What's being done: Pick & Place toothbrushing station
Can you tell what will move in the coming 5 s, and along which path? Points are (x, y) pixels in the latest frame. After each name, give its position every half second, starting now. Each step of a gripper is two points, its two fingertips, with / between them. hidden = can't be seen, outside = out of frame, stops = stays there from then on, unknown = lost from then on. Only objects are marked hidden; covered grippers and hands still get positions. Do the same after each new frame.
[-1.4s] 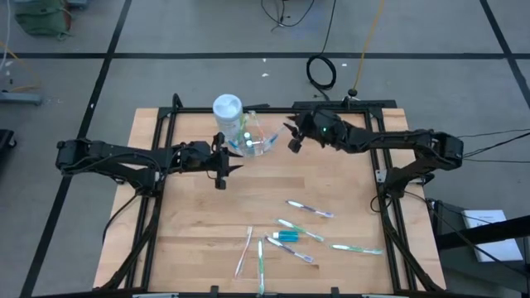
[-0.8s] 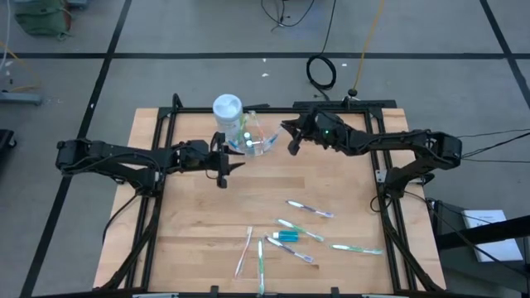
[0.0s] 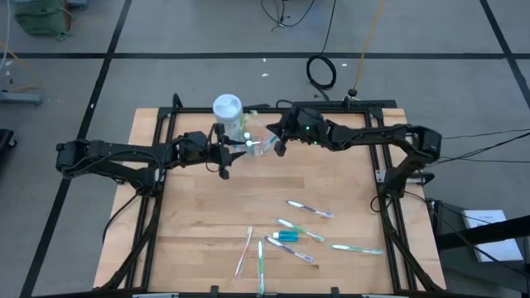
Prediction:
pink toothbrush: (243, 252) (243, 252) (243, 252) (243, 252) (243, 252) (243, 254) (244, 256) (243, 225) (240, 186) (238, 147) (239, 138)
robot's left gripper: (246, 143)/(246, 151) (246, 145)/(247, 153) (247, 164)/(247, 173) (245, 194)/(245, 201) (251, 214)/(254, 221) (244, 231)/(249, 236) (244, 243)/(249, 247) (247, 237)/(249, 238) (260, 192)/(260, 193) (236, 127)/(236, 127) (234, 123)/(234, 123)
robot's right gripper: (267, 127)/(267, 127) (261, 128)/(263, 123) (267, 132)/(270, 124) (266, 137)/(269, 128) (265, 147)/(266, 138) (266, 162)/(267, 154) (269, 178)/(269, 170) (272, 184)/(272, 176) (293, 159)/(295, 151) (299, 155)/(302, 148) (295, 153)/(298, 145)

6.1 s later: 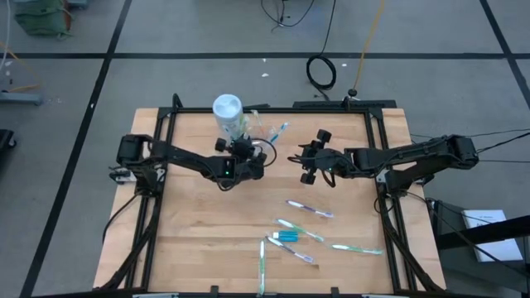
small teal mouthwash bottle: (286, 236) (286, 236) (286, 236) (286, 236) (286, 236) (286, 236) (286, 236) (286, 235) (286, 230) (287, 224) (268, 182)
robot's left gripper: (244, 134)/(249, 136) (237, 141)/(242, 143) (229, 140)/(233, 143) (253, 175)/(255, 180) (279, 212)/(279, 218) (281, 232)/(280, 239) (278, 227)/(278, 237) (278, 233)/(277, 241) (277, 233)/(277, 238) (278, 221)/(278, 226) (262, 184)/(263, 190)
robot's right gripper: (296, 153)/(299, 146) (296, 156)/(299, 149) (296, 183)/(297, 176) (288, 184)/(288, 176) (294, 199)/(293, 191) (295, 207)/(294, 199) stops

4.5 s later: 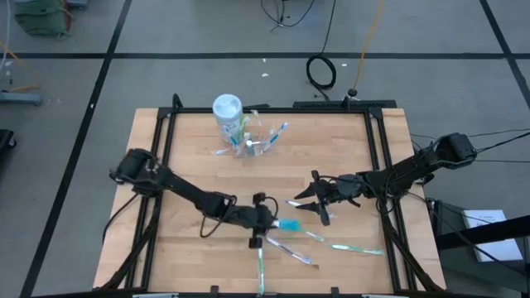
small teal mouthwash bottle: (287, 224) (268, 182) (258, 158) (254, 145) (255, 143) stops
robot's left gripper: (278, 221)/(278, 226) (262, 184)/(263, 190) (247, 149)/(247, 153) (248, 135)/(245, 139) (251, 138)/(247, 140) (253, 141)/(249, 142) (254, 138)/(247, 139) (261, 136)/(253, 140) (265, 137)/(262, 142) (257, 142)/(258, 149) (247, 164)/(248, 172)

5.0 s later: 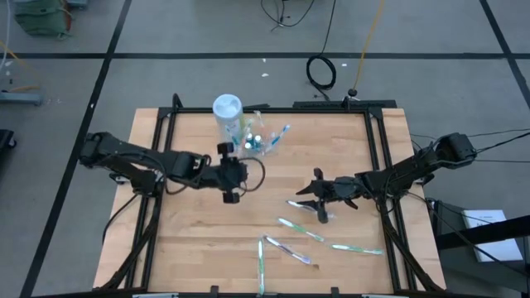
purple toothbrush: (311, 209) (311, 209) (311, 208) (311, 207) (306, 195) (295, 162) (287, 169) (278, 187) (280, 190) (277, 189) (277, 176)
robot's left gripper: (247, 164)/(248, 172) (244, 175)/(246, 182) (245, 174)/(246, 181) (245, 172)/(246, 179) (245, 172)/(246, 179) (245, 172)/(246, 179) (250, 167)/(252, 173) (268, 185)/(269, 193) (275, 189)/(277, 199) (275, 196)/(275, 196) (275, 188)/(275, 189)
robot's right gripper: (296, 203)/(296, 195) (305, 215)/(304, 208) (319, 215)/(319, 206) (321, 206)/(321, 202) (316, 192)/(316, 192) (301, 158)/(301, 158) (292, 166)/(292, 166) (283, 181)/(283, 181) (283, 186)/(283, 186) stops

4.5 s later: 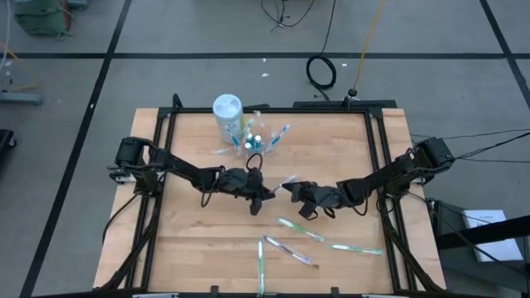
purple toothbrush: (277, 189) (277, 176) (276, 163) (276, 162) (276, 164) (277, 164) (277, 162) (277, 158) (277, 154) (273, 142) (271, 143)
robot's left gripper: (275, 196)/(275, 196) (275, 188)/(275, 189) (277, 176)/(277, 176) (275, 167)/(275, 168) (275, 169)/(276, 170) (276, 170)/(276, 171) (275, 170)/(276, 171) (275, 169)/(276, 173) (265, 161)/(269, 171) stops
robot's right gripper: (282, 186)/(282, 186) (283, 189)/(281, 187) (285, 179)/(285, 174) (281, 167)/(282, 162) (281, 166)/(281, 161) (281, 166)/(281, 158) (281, 164)/(282, 156) (281, 162)/(281, 161) (283, 149)/(283, 148) (279, 129)/(279, 129) (276, 134)/(277, 133)

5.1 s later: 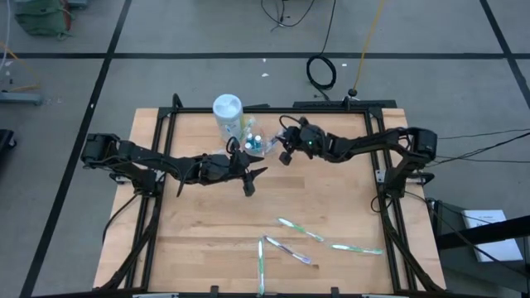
green toothbrush: (261, 266) (261, 266) (261, 266) (261, 266) (261, 266) (261, 266) (261, 266) (264, 260) (266, 242) (263, 210) (261, 184)
robot's left gripper: (264, 159)/(267, 167) (264, 159)/(267, 167) (267, 168)/(269, 176) (262, 215)/(259, 225) (262, 242)/(258, 251) (267, 271)/(260, 279) (266, 268)/(258, 273) (264, 263)/(263, 264) (273, 242)/(273, 242) (269, 199)/(269, 200) (270, 182)/(270, 182)
robot's right gripper: (276, 136)/(277, 134) (277, 136)/(281, 129) (292, 151)/(295, 144) (295, 173)/(296, 166) (290, 171)/(292, 163) (289, 175)/(291, 167) (289, 174)/(290, 167) (288, 174)/(290, 166) (288, 174)/(290, 167) (289, 184)/(290, 176) (284, 185)/(284, 177)

